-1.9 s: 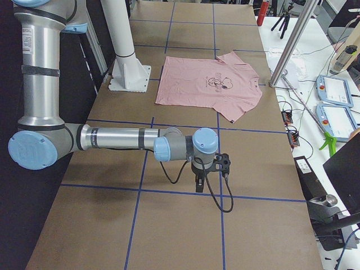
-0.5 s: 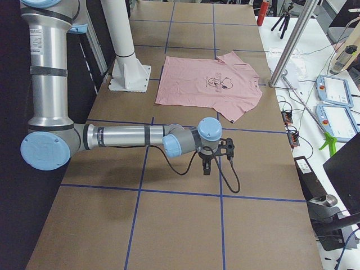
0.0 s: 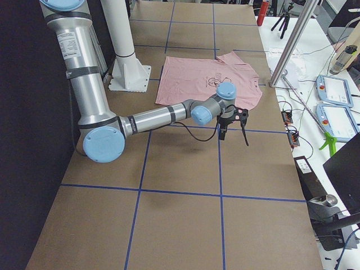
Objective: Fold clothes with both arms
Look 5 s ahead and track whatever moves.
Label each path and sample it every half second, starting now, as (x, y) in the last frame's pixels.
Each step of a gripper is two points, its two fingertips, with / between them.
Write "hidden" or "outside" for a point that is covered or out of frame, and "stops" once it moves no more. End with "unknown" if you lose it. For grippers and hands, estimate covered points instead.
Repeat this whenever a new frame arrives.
robot's left gripper: outside outside outside outside outside outside outside outside outside (217, 4)/(216, 6) (227, 28)/(227, 32)
robot's right gripper: (226, 124)/(223, 138) (236, 111)/(231, 122) (237, 115)/(232, 124) (236, 117)/(232, 125) (235, 119)/(233, 125) (234, 121)/(234, 121) (236, 106)/(235, 106) (235, 98)/(235, 98) (238, 92)/(234, 97) (238, 82)/(232, 93) (226, 80)/(220, 93)

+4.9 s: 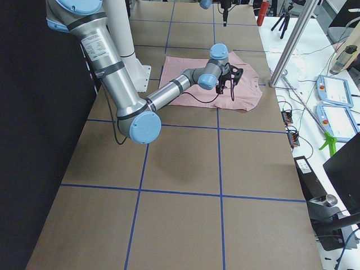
robot's left gripper: (226, 25)/(225, 29) (231, 43)/(231, 48) (235, 49)/(235, 53) (235, 51)/(235, 55) (235, 53)/(235, 53) (235, 54)/(235, 54) (232, 64)/(232, 64) (237, 66)/(237, 66) (239, 66)/(239, 66) (232, 61)/(233, 64) (217, 56)/(218, 58)
robot's right gripper: (228, 80)/(221, 93) (218, 81)/(211, 94) (217, 82)/(210, 95) (217, 81)/(211, 95) (217, 81)/(211, 94) (217, 81)/(211, 94) (217, 82)/(211, 95) (217, 82)/(211, 95) (217, 82)/(211, 95) (213, 83)/(206, 96) (189, 86)/(182, 96)

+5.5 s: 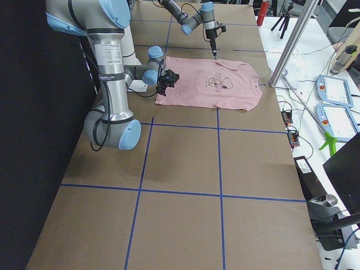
robot's left gripper: (214, 54)/(215, 56) (214, 54)/(215, 56) (214, 54)/(215, 56) (214, 54)/(215, 56) (214, 54)/(215, 55) (195, 50)/(197, 53) (177, 49)/(179, 54) (169, 53)/(171, 58) (168, 55)/(170, 59) stops
robot's right gripper: (169, 89)/(162, 96) (163, 94)/(155, 100) (162, 98)/(155, 103) (161, 101)/(156, 105) (158, 102)/(158, 102) (158, 99)/(158, 99) stops

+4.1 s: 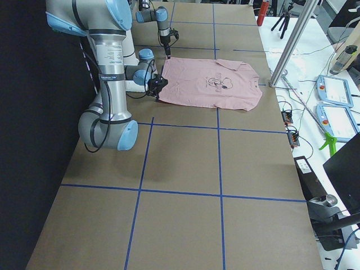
pink printed t-shirt: (208, 84) (208, 84) (208, 84) (208, 84) (207, 83) (207, 83) (211, 84) (215, 85) (220, 85) (224, 85) (226, 85)
robot's left gripper: (168, 56)/(170, 59) (168, 57)/(169, 59) (167, 57)/(168, 59) (167, 57)/(167, 59) (167, 58)/(167, 58) (162, 54)/(162, 54) (166, 50)/(166, 50) (198, 51)/(198, 51) (220, 53)/(220, 53) (231, 56)/(231, 56) (236, 54)/(236, 54)
robot's right gripper: (158, 98)/(158, 99) (158, 98)/(158, 98) (158, 98)/(158, 98) (158, 98)/(158, 98) (158, 98)/(158, 98) (155, 97)/(155, 97) (162, 89)/(162, 89) (193, 90)/(192, 91) (219, 99)/(219, 99) (236, 103)/(235, 103) (242, 104)/(242, 104)

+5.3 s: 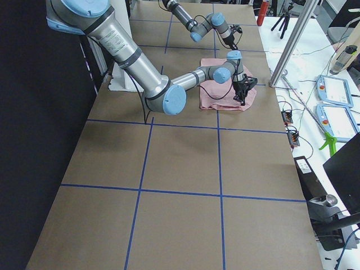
robot's right gripper: (244, 105)/(244, 106) (243, 107)/(242, 108) (241, 106)/(240, 108) (240, 101)/(236, 106) (225, 101)/(219, 108) (213, 100)/(207, 106) (208, 102)/(202, 107) (206, 104)/(201, 109) (203, 105)/(199, 110) (202, 106)/(198, 110) (200, 107)/(199, 107)

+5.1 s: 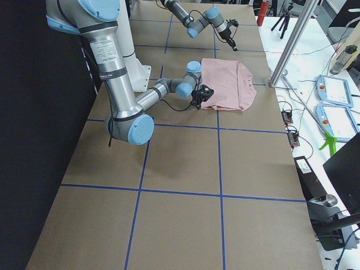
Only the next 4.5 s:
pink printed t-shirt: (227, 85) (205, 89) (185, 93) (182, 94) stops
robot's left gripper: (236, 50)/(237, 51) (236, 48)/(237, 49) (230, 48)/(231, 49) (218, 51)/(219, 52) (197, 57)/(198, 58) (188, 61)/(190, 64) (188, 63)/(190, 67) stops
robot's right gripper: (199, 106)/(199, 107) (176, 96)/(176, 96) (144, 86)/(144, 86) (150, 81)/(144, 85) (183, 74)/(172, 83) (192, 77)/(182, 87) stops

